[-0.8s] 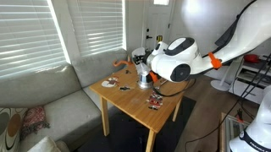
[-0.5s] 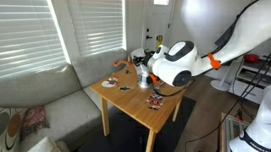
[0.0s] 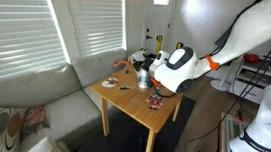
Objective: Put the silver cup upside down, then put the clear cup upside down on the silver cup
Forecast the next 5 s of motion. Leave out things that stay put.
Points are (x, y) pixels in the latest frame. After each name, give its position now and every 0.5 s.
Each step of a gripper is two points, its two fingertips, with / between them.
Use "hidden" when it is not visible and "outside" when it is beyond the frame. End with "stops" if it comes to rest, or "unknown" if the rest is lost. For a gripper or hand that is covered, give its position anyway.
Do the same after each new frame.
clear plastic cup: (139, 63) (140, 63) (140, 64) (141, 64) (141, 66) (143, 68) (145, 71) (147, 74) (147, 77) stops
gripper: (142, 56)/(134, 61) (142, 55)/(134, 60) (144, 56)/(135, 60) (146, 56)/(134, 61) (145, 58)/(134, 63) (147, 60)/(136, 64) (151, 62)/(139, 65) (153, 59)/(141, 62) (154, 69)/(142, 73) (157, 73)/(146, 77) (158, 67)/(147, 70)

